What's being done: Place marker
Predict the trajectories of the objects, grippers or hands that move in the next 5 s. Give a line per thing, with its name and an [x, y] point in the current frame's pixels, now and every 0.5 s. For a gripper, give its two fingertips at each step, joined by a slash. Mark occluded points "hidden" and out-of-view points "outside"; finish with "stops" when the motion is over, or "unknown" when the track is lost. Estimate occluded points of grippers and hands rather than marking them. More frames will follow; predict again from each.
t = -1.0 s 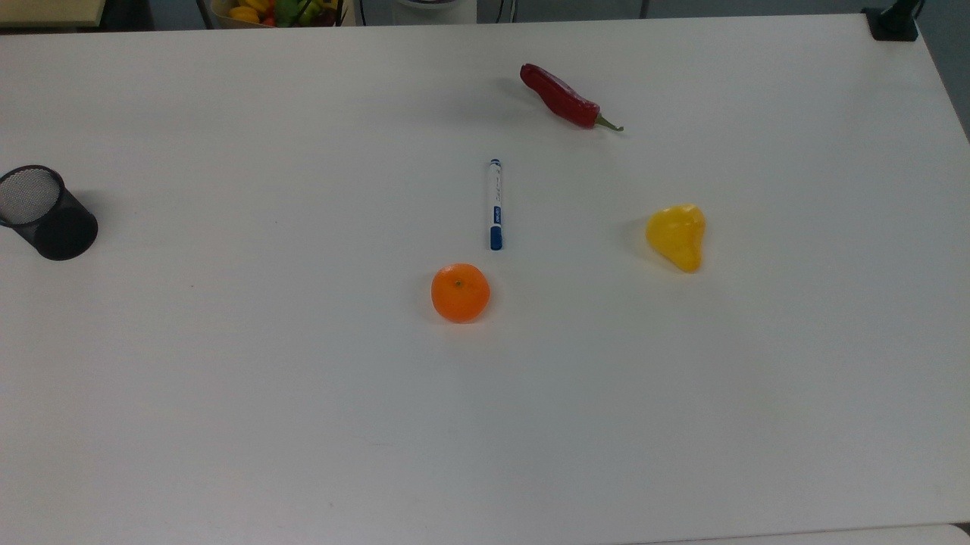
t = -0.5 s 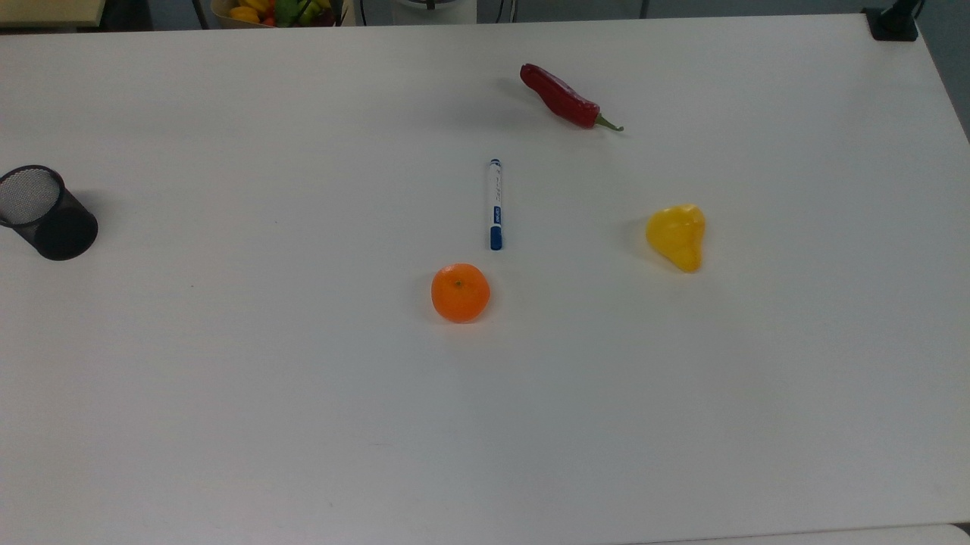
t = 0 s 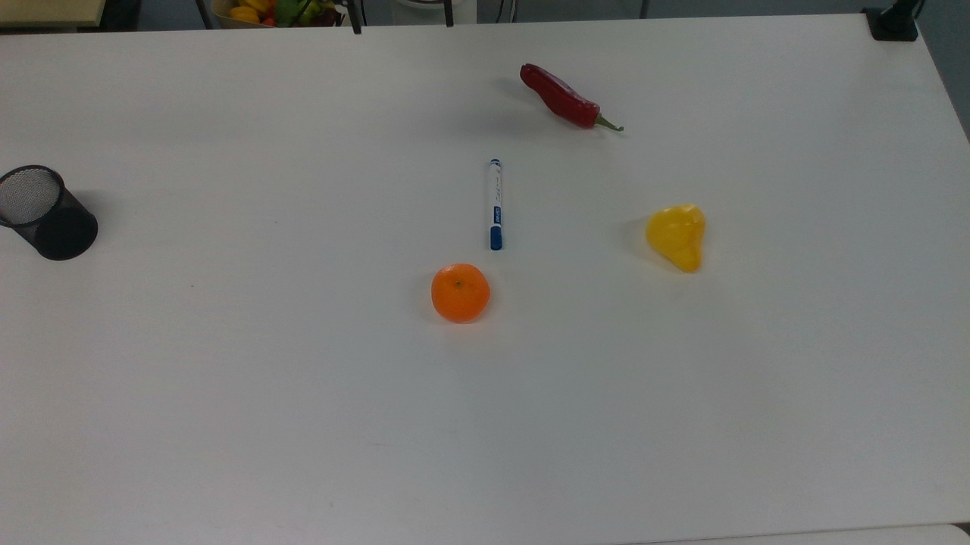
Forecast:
white marker with blue cap: [496, 204] [496, 204] [496, 204] [496, 204] [496, 204] [494, 204] [486, 200] [463, 169] [411, 103] [368, 29] [355, 23]
black two-finger robot gripper: [358, 32]/[450, 24] [420, 128]/[500, 116] [449, 166]/[525, 156] [461, 207]/[527, 196] [467, 220]/[515, 214] [478, 220]/[504, 217] [480, 214]/[495, 212] [457, 180]/[472, 178] [404, 111]/[422, 111] [357, 41]/[377, 43] [343, 33]/[364, 35]

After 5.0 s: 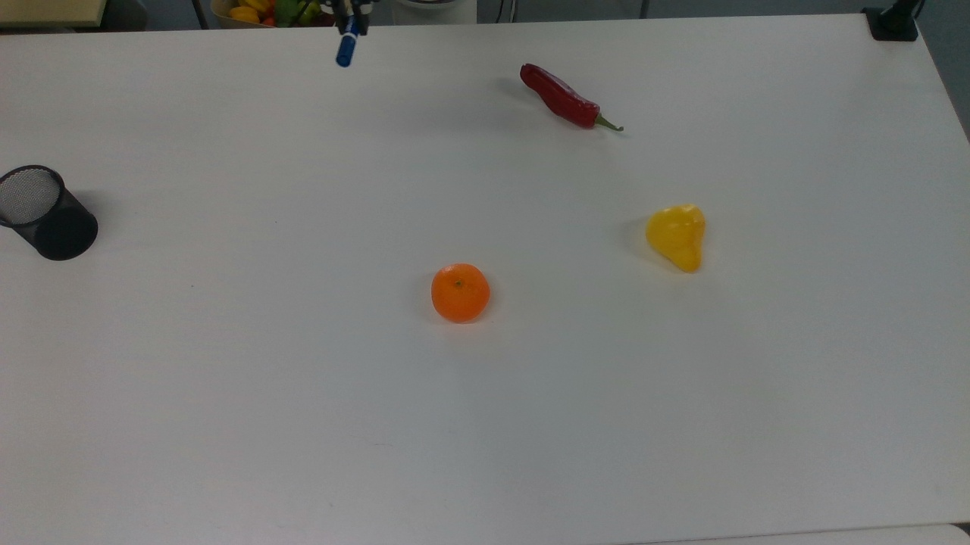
white marker with blue cap: [355, 23] [192, 37] [33, 77] [3, 122] [3, 174] [4, 194] [20, 206] [30, 212] stops
black two-finger robot gripper: [343, 33]/[364, 35] [178, 37]/[194, 47] [15, 74]/[27, 86] outside [0, 170]/[0, 185] [4, 184]/[8, 201] [18, 190]/[24, 207] [23, 187]/[36, 210] [16, 135]/[38, 178] [75, 46]/[106, 98] outside

